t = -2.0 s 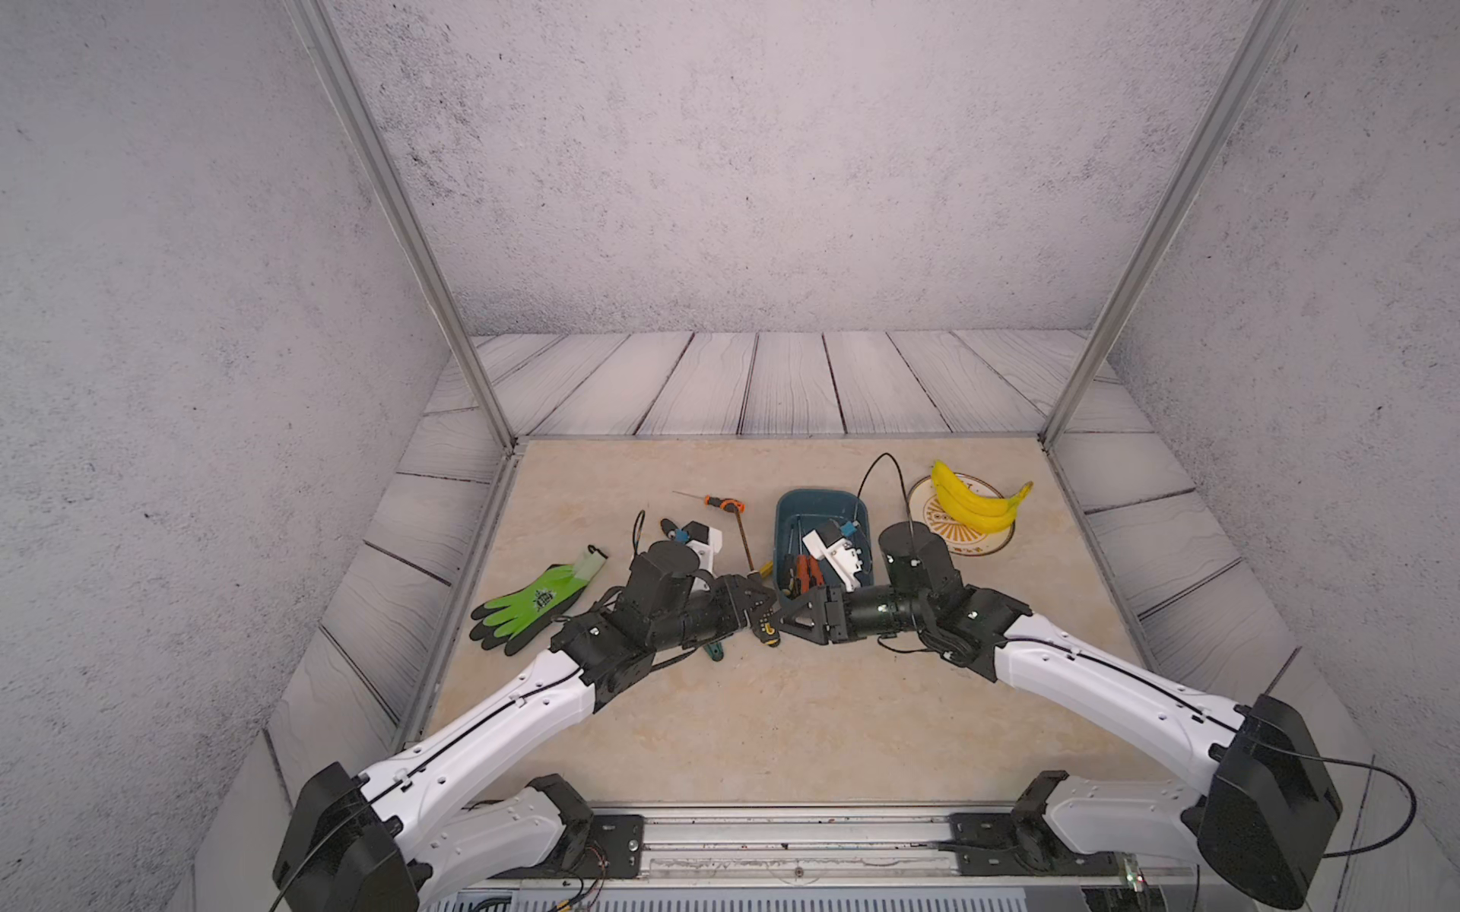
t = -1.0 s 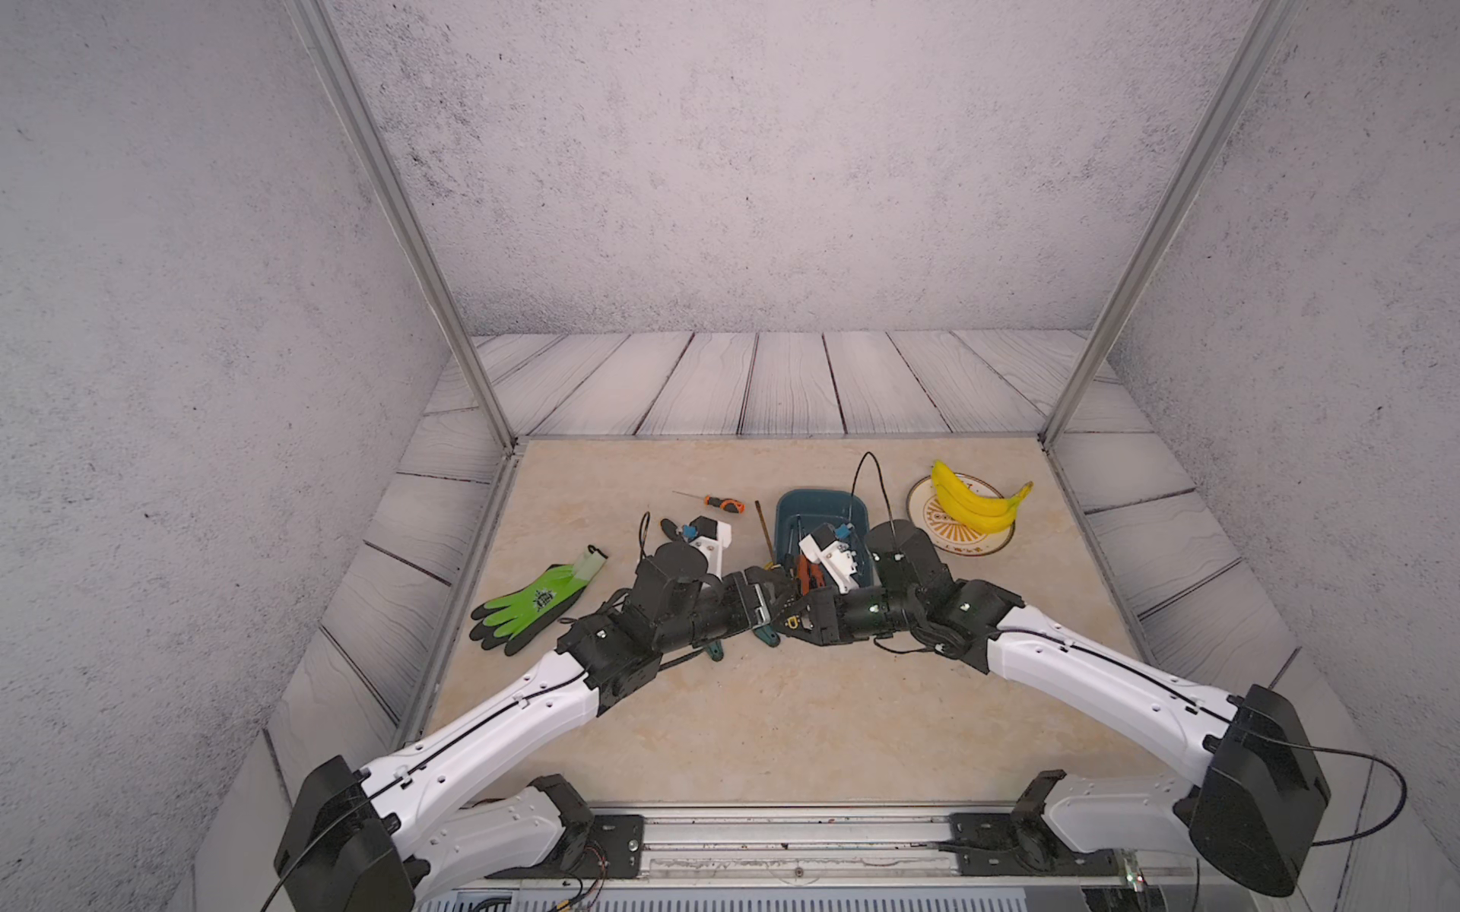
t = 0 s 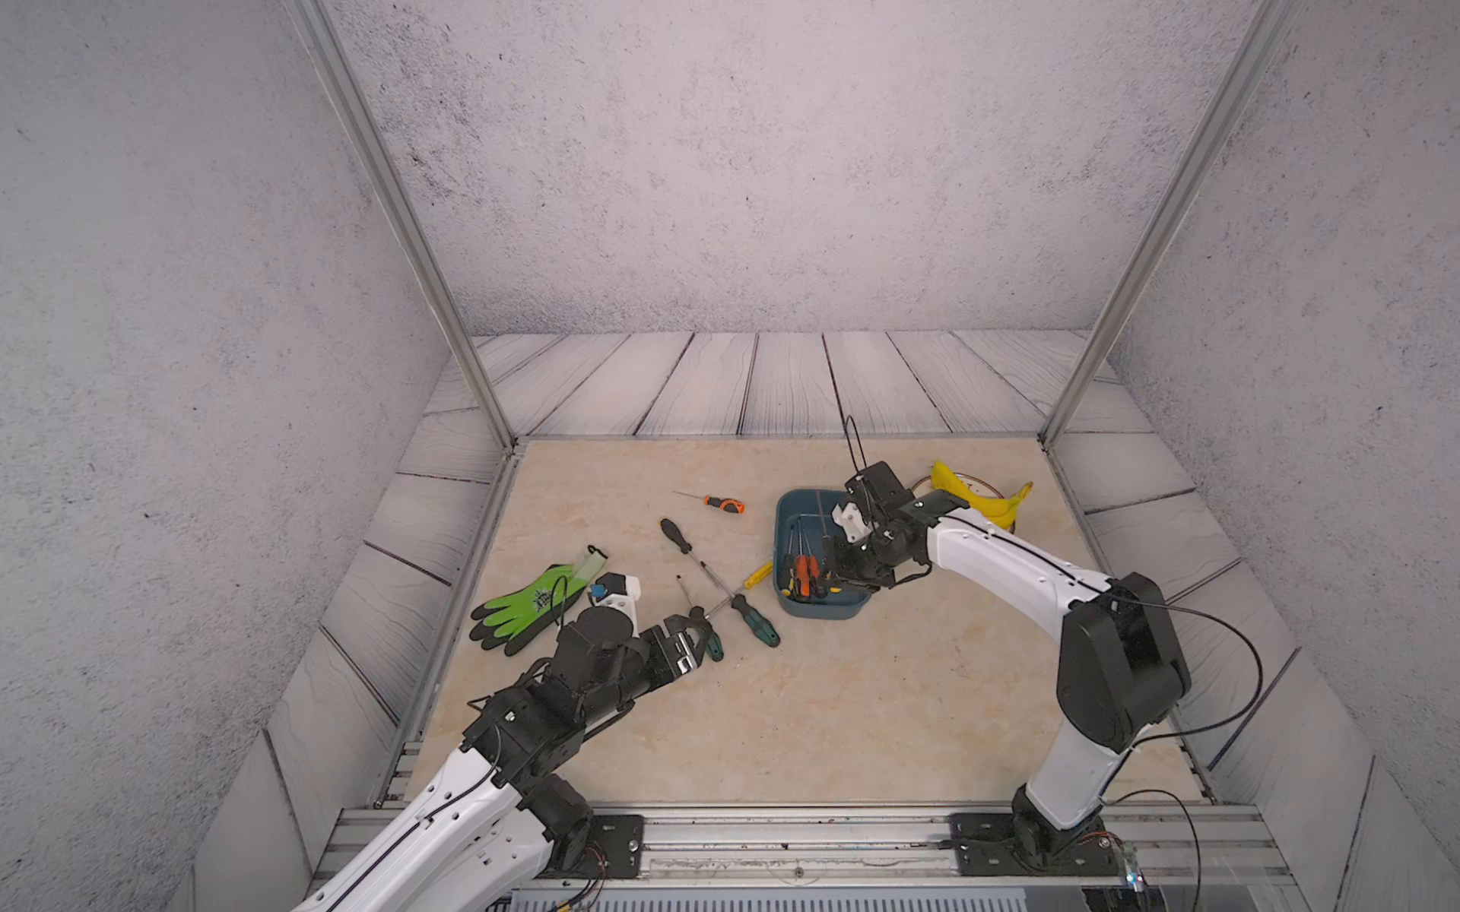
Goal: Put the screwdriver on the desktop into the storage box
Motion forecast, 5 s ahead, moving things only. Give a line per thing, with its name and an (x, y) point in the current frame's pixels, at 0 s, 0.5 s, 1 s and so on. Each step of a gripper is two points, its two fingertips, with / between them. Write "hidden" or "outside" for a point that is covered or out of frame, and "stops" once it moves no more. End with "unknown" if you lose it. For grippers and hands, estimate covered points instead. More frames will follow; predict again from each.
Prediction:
robot's left gripper: (671, 645)/(709, 626) (663, 656)/(700, 635) (664, 659)/(699, 638) (663, 661)/(698, 639) (661, 663)/(696, 641) (664, 663)/(700, 641) (676, 647)/(706, 631) (686, 623)/(707, 613) (691, 623)/(710, 615) (696, 622)/(707, 617) (691, 599)/(703, 593)
robot's right gripper: (818, 583)/(833, 586) (821, 587)/(835, 589) (818, 590)/(835, 592) (815, 588)/(838, 590) (820, 566)/(844, 569) (836, 568)/(860, 569) (865, 616)/(889, 617) (873, 642)/(897, 645) stops

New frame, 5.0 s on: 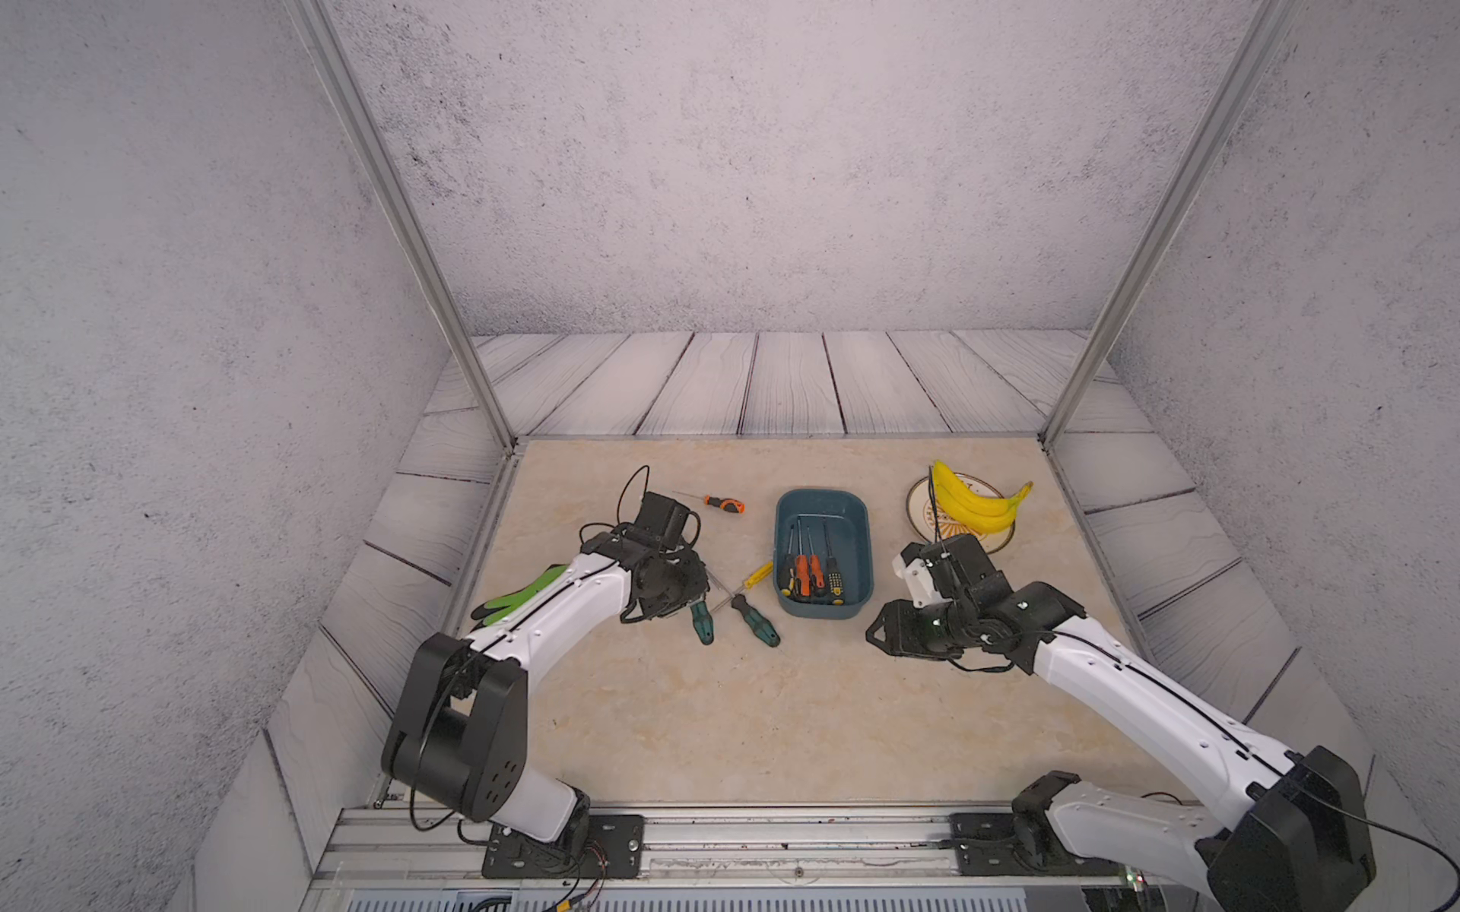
short green-handled screwdriver: (696, 602) (723, 588) (764, 581) (779, 576) (786, 579) (802, 575) (823, 563) (845, 552) (851, 550) (851, 559) (849, 563)
robot's left gripper: (691, 599)/(703, 593) (721, 586)/(732, 580) (764, 578)/(774, 573) (779, 570)/(789, 565) (765, 572)/(789, 559) (722, 581)/(759, 567) (691, 625)/(730, 612) (676, 656)/(714, 640) (673, 663)/(712, 647) stops
robot's right gripper: (867, 637)/(890, 640) (826, 609)/(846, 612) (790, 598)/(806, 599) (775, 600)/(787, 601) (777, 604)/(786, 604) (796, 603)/(808, 603) (834, 583)/(848, 585) (850, 574)/(866, 576) stops

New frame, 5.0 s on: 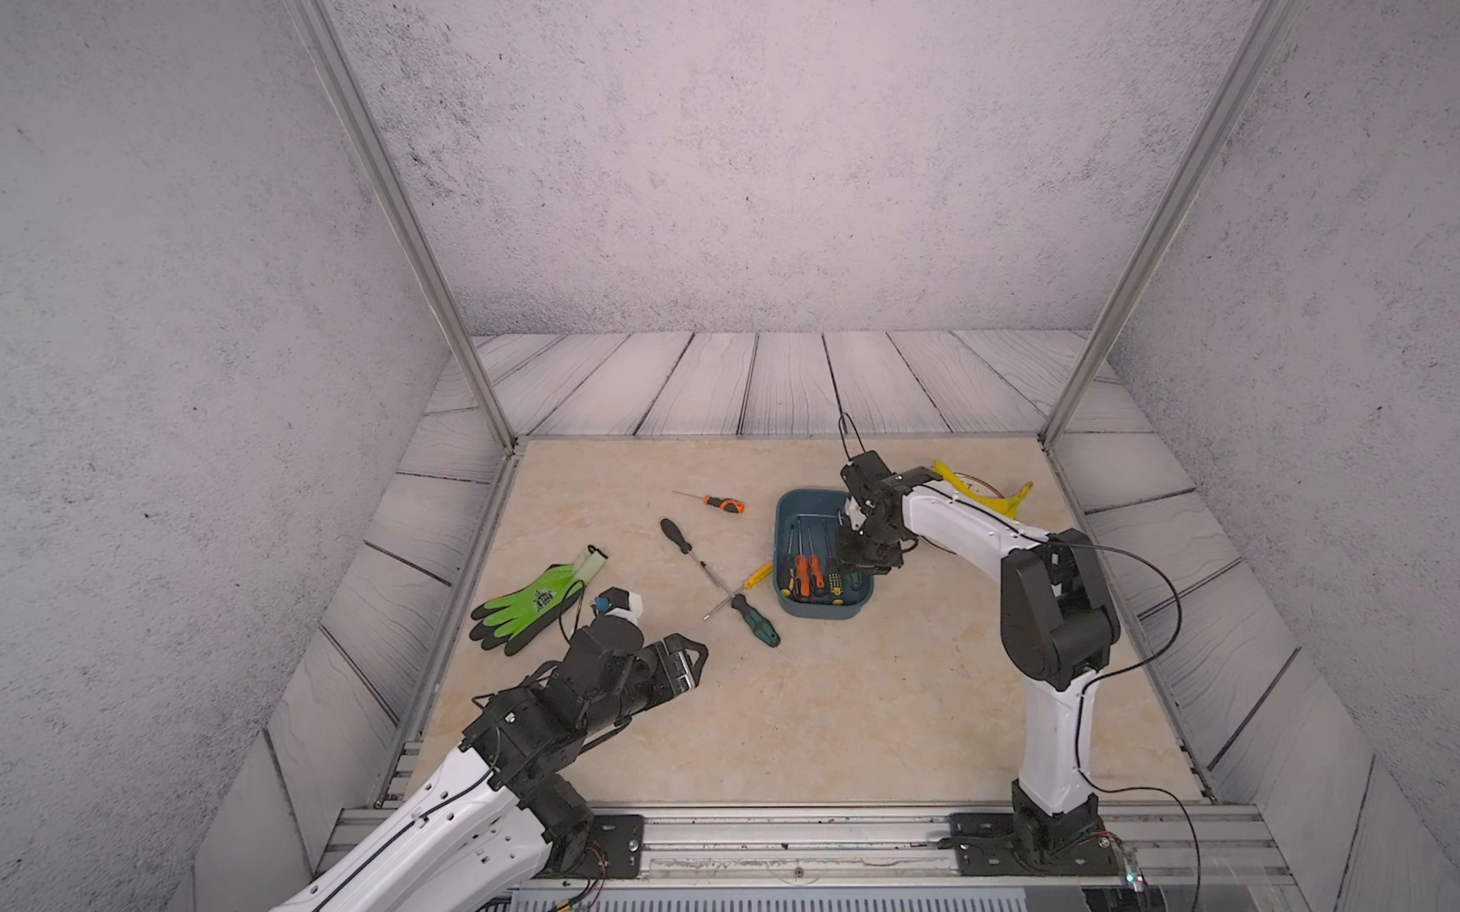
robot's left gripper: (666, 668)/(705, 651) (665, 669)/(704, 651) (665, 670)/(704, 652) (666, 672)/(706, 654) (680, 666)/(717, 650) (708, 643)/(740, 631) (725, 622)/(753, 611) (730, 615)/(758, 604) stops
robot's right gripper: (841, 570)/(857, 571) (840, 571)/(856, 572) (838, 572)/(860, 573) (834, 561)/(856, 561) (847, 558)/(870, 558) (880, 602)/(903, 602) (901, 638)/(924, 639) (908, 651)/(932, 653) stops

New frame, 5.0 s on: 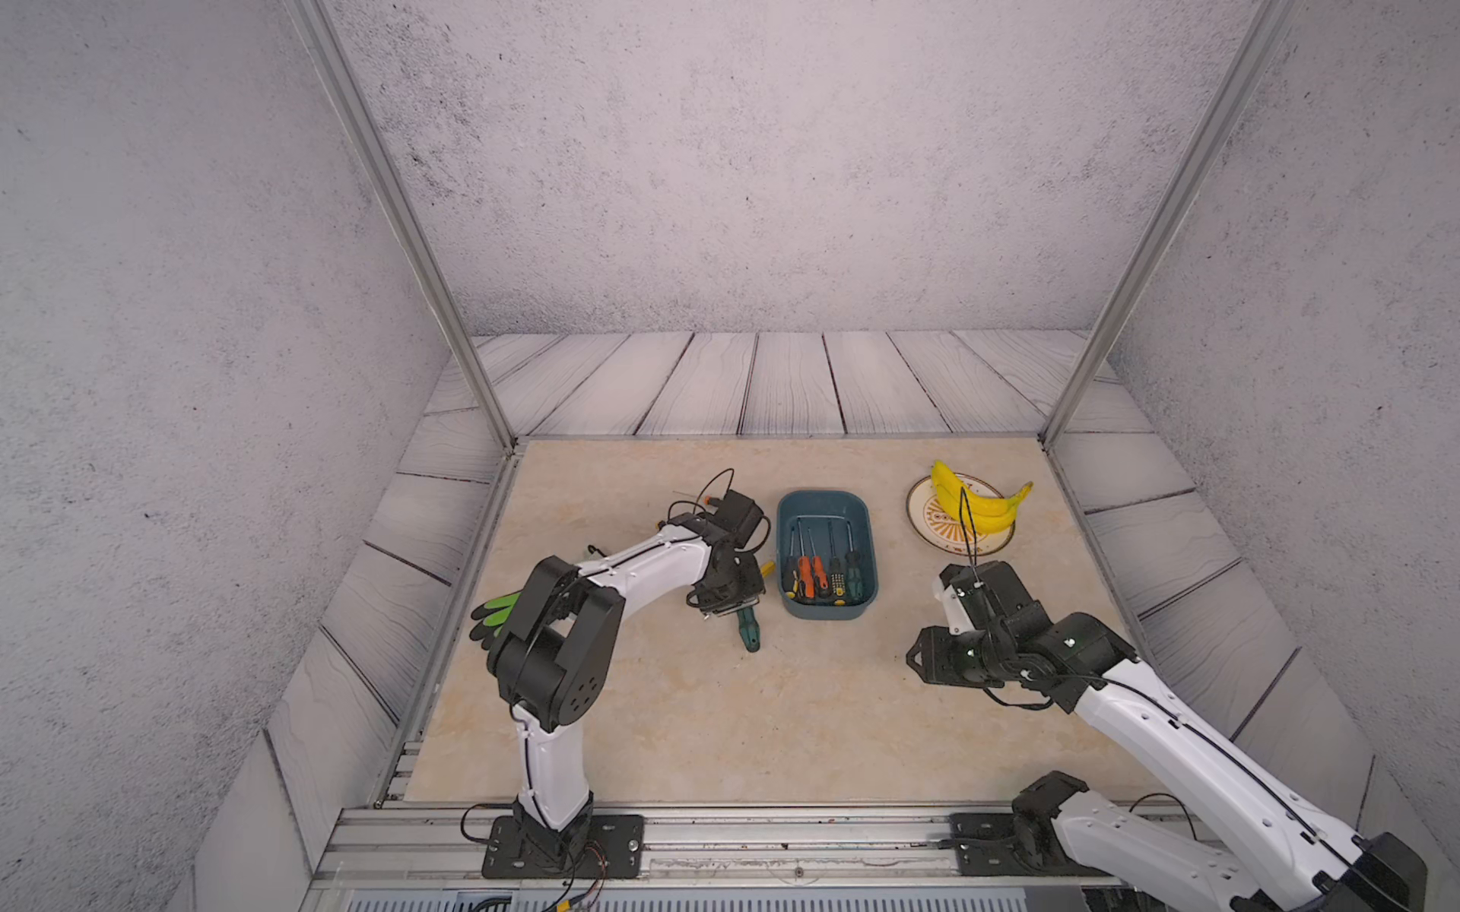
long green-handled screwdriver: (741, 604) (751, 587) (782, 571) (797, 566) (796, 565) (807, 572) (824, 554) (830, 556) stops
robot's left gripper: (739, 606)/(752, 602) (742, 580)/(756, 575) (783, 570)/(795, 565) (799, 569)/(811, 564) (794, 571)/(811, 563) (732, 568)/(772, 552) (659, 637)/(702, 621) (645, 671)/(687, 652) stops
robot's right gripper: (908, 659)/(932, 662) (866, 625)/(888, 627) (811, 603)/(829, 602) (793, 601)/(807, 600) (793, 601)/(803, 601) (803, 600)/(817, 601) (821, 577)/(838, 578) stops

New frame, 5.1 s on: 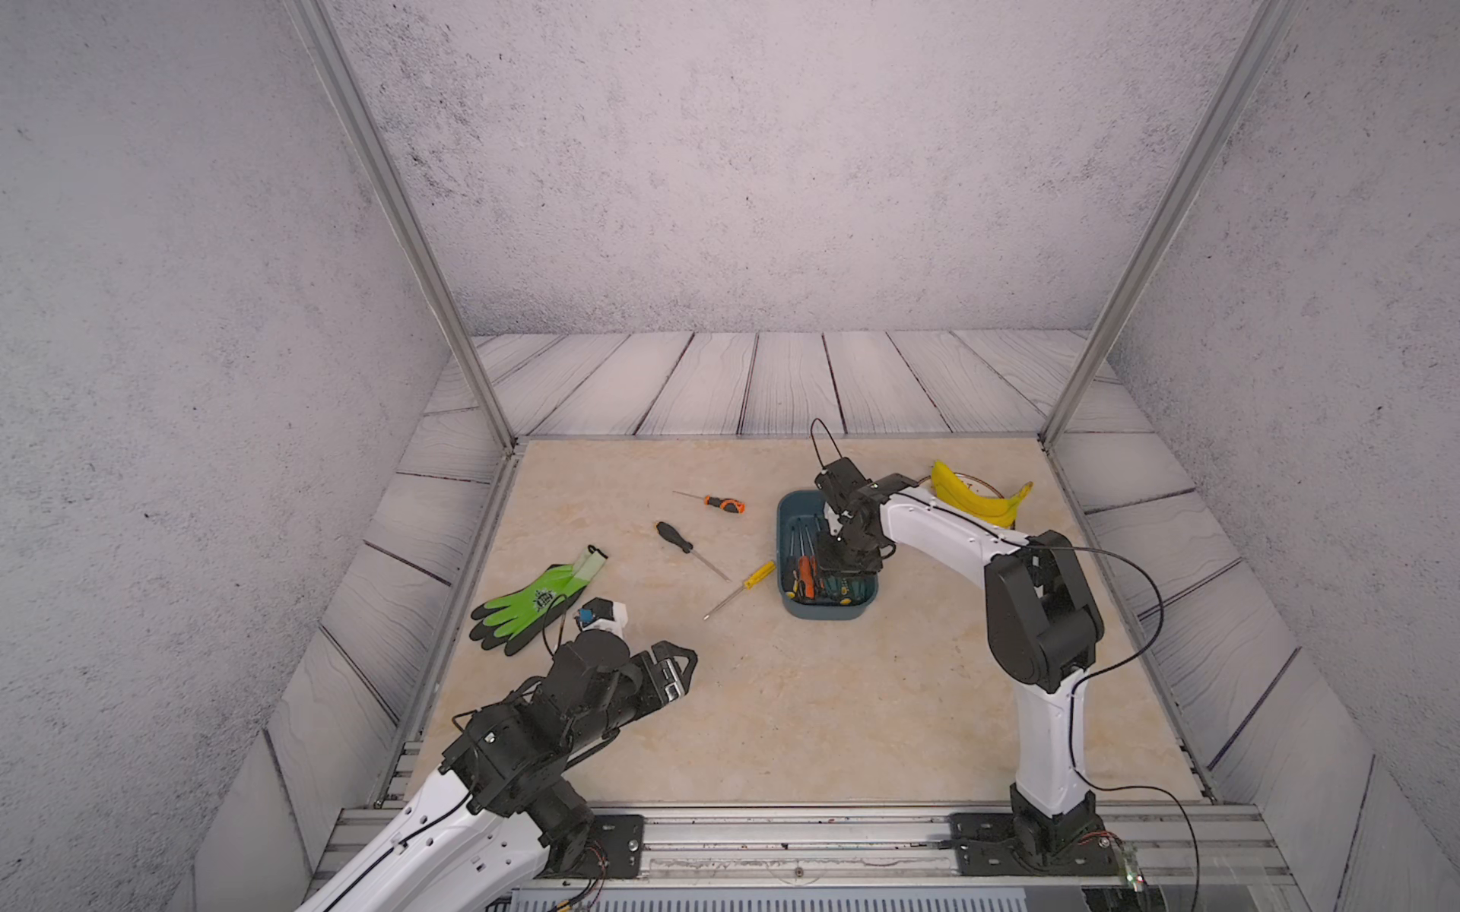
robot's left gripper: (653, 677)/(694, 656) (653, 679)/(694, 658) (653, 681)/(693, 660) (653, 683)/(693, 661) (656, 681)/(696, 659) (669, 658)/(711, 638) (685, 628)/(718, 615) (722, 581)/(750, 577) (732, 568)/(758, 568) (739, 578)/(759, 579) (744, 581)/(759, 582)
robot's right gripper: (818, 574)/(844, 574) (822, 570)/(837, 570) (821, 573)/(842, 573) (824, 571)/(839, 571) (831, 565)/(855, 565) (859, 569)/(884, 569) (893, 628)/(918, 627) (913, 651)/(937, 651) (919, 657)/(944, 657) stops

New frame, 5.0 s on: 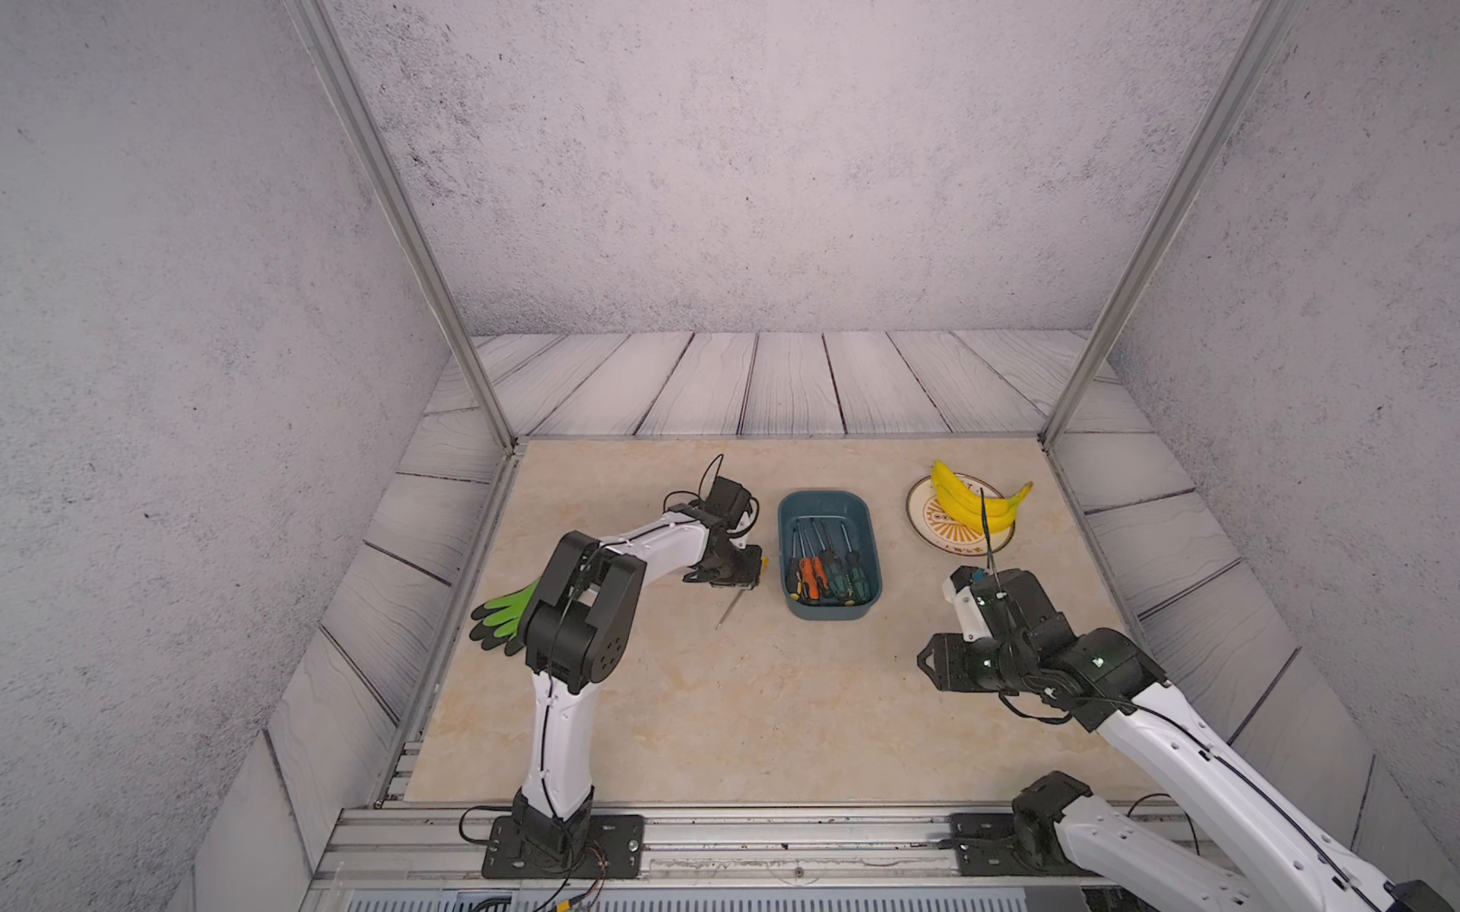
yellow-handled screwdriver: (741, 588) (744, 591) (741, 588) (744, 579) (753, 611) (763, 639) (772, 663) (773, 673) (772, 674) (774, 672) (785, 663)
robot's left gripper: (744, 581)/(759, 582) (748, 581)/(757, 583) (743, 579)/(752, 581) (746, 569)/(755, 570) (753, 604)/(762, 605) (763, 631)/(771, 631) (779, 658)/(785, 660) (783, 669)/(790, 671) (783, 673)/(790, 675) (769, 654)/(790, 658) (688, 568)/(716, 563)
robot's right gripper: (919, 661)/(944, 661) (920, 660)/(945, 661) (920, 658)/(945, 659) (912, 648)/(939, 647) (879, 624)/(902, 611) (850, 647)/(862, 613) (819, 676)/(818, 637) (802, 666)/(798, 630) (799, 670)/(795, 655) (803, 666)/(801, 651) (824, 652)/(826, 638)

